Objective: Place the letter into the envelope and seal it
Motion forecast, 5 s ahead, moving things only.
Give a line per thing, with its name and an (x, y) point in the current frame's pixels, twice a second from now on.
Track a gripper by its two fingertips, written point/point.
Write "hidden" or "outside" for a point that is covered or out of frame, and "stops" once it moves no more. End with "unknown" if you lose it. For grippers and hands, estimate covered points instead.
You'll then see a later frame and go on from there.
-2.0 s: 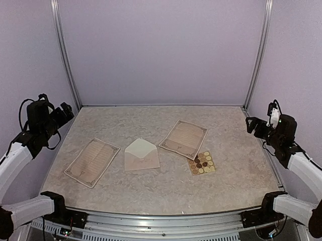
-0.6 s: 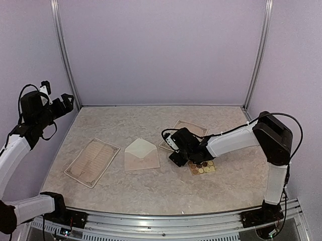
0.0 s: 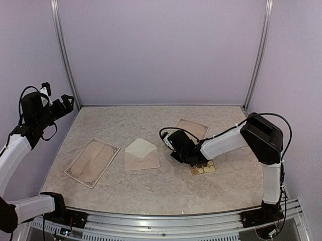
lined letter sheet: (185, 137) (172, 126) (158, 128) (154, 129) (155, 129) (157, 130) (160, 132) (159, 132) (162, 135) (157, 140) (157, 142)
robot's left gripper: (58, 106)/(73, 98) (76, 109)/(90, 102) (124, 127)/(131, 119) (138, 134)/(143, 126) (145, 135)/(148, 130) (147, 132)/(147, 130) (146, 134)/(146, 134) (143, 136)/(144, 136) (146, 136)/(146, 136) (150, 140)/(150, 140) (151, 141)/(151, 141)
robot's right gripper: (179, 147)/(180, 145) (175, 126)/(175, 126) (161, 125)/(161, 125) (158, 125)/(158, 125) (157, 128)/(157, 127) (157, 127)/(157, 127) (168, 122)/(173, 118) (196, 118)/(206, 120) (176, 138)/(181, 134) (171, 139)/(171, 133) (163, 142)/(163, 138)

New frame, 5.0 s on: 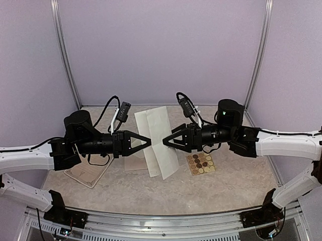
lined letter sheet: (157, 142) (157, 140) (158, 139) (154, 131) (157, 122) (153, 137) (155, 148) (158, 153) (157, 152) (158, 151) (165, 144)
robot's left gripper: (151, 141)/(151, 141) (151, 140)/(152, 143) (151, 138)/(151, 138) (143, 128)/(143, 128) (118, 118)/(121, 116) (132, 126)/(135, 125) (150, 138)/(152, 139) (154, 144)/(154, 144) (151, 140)/(151, 141) (152, 141)/(152, 141) (138, 135)/(146, 133)
robot's right gripper: (164, 142)/(163, 138) (162, 139)/(162, 139) (162, 140)/(162, 140) (163, 146)/(163, 146) (170, 141)/(170, 141) (167, 152)/(167, 152) (165, 154)/(165, 154) (165, 155)/(165, 155) (179, 138)/(181, 132) (162, 150)/(162, 149) (169, 139)/(169, 139)

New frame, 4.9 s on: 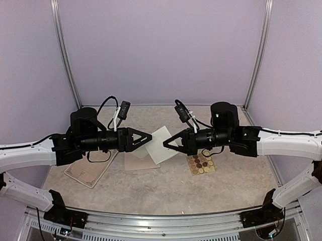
lined letter sheet: (162, 145) (174, 143) (179, 142) (184, 142) (184, 142) (178, 142) (175, 141) (174, 142) (177, 150) (178, 155) (179, 158)
pink envelope: (142, 156) (142, 156) (143, 156) (149, 158) (155, 171) (154, 176) stops
robot's left gripper: (145, 136)/(151, 137) (135, 151)/(148, 147) (144, 149)/(158, 147) (155, 152)/(168, 154) (160, 169)/(168, 177) (164, 149)/(166, 150) (168, 155)/(168, 155) (167, 154)/(167, 154) (169, 164)/(169, 164) (170, 166)/(171, 169) (168, 147)/(169, 148)
robot's right gripper: (165, 143)/(165, 143) (176, 142)/(177, 142) (183, 142)/(183, 142) (186, 141)/(186, 141) (190, 140)/(190, 140) (180, 141)/(180, 141) (179, 141)/(179, 141) (174, 149)/(175, 146) (173, 142)/(173, 138) (172, 141)/(172, 141) (172, 144)/(172, 144)

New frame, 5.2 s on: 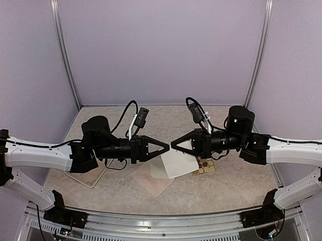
lined letter sheet: (179, 159) (180, 162) (183, 161) (187, 157) (183, 164) (183, 165) (180, 167) (176, 169) (172, 170) (171, 170) (170, 167)
robot's left gripper: (169, 147)/(169, 147) (168, 149)/(168, 149) (166, 151)/(166, 151) (163, 152)/(164, 156) (173, 153)/(174, 155) (173, 157)/(173, 157) (171, 156)/(171, 156) (166, 155)/(166, 156) (163, 158)/(163, 158) stops
robot's right gripper: (172, 145)/(172, 145) (173, 146)/(173, 146) (178, 146)/(178, 146) (182, 141)/(182, 141) (176, 150)/(176, 150) (176, 149)/(176, 149) (176, 149)/(176, 149) (183, 144)/(183, 144) (185, 145)/(184, 143) (179, 153)/(179, 152) (179, 154)/(178, 152)

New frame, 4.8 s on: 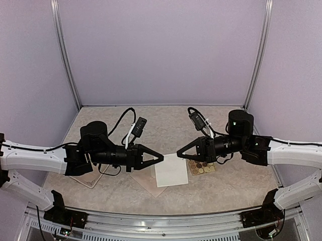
lined letter sheet: (171, 170) (168, 162) (166, 159) (167, 159) (171, 162) (174, 166) (173, 167) (172, 168) (169, 171) (165, 173) (162, 174)
robot's left gripper: (163, 158)/(163, 158) (157, 151)/(157, 152) (155, 149)/(156, 151) (141, 170)/(151, 167) (137, 176)/(149, 173) (139, 174)/(151, 172) (133, 172)/(146, 169) (135, 181)/(148, 176) stops
robot's right gripper: (178, 154)/(178, 154) (179, 159)/(176, 155) (169, 158)/(169, 158) (172, 160)/(172, 160) (173, 160)/(173, 160) (177, 165)/(177, 165) (177, 166)/(177, 166) (176, 168)/(176, 168) (174, 171)/(174, 171) (168, 172)/(168, 172) (165, 173)/(165, 173)

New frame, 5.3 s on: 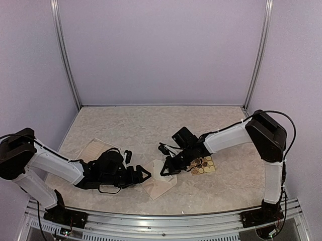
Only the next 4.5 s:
robot's left gripper: (138, 180)/(150, 175) (140, 179)/(153, 174) (136, 177)/(150, 173) (138, 181)/(151, 176) (143, 181)/(155, 175) (144, 180)/(155, 175) (143, 180)/(155, 175) (143, 181)/(154, 176) (125, 165)/(139, 159) (99, 154)/(113, 147)
robot's right gripper: (162, 175)/(162, 175) (159, 176)/(161, 176) (161, 171)/(171, 169) (162, 172)/(172, 169) (158, 175)/(168, 172) (155, 177)/(164, 174) (154, 177)/(163, 175) (153, 177)/(163, 176) (156, 163)/(169, 161) (145, 154)/(157, 152)

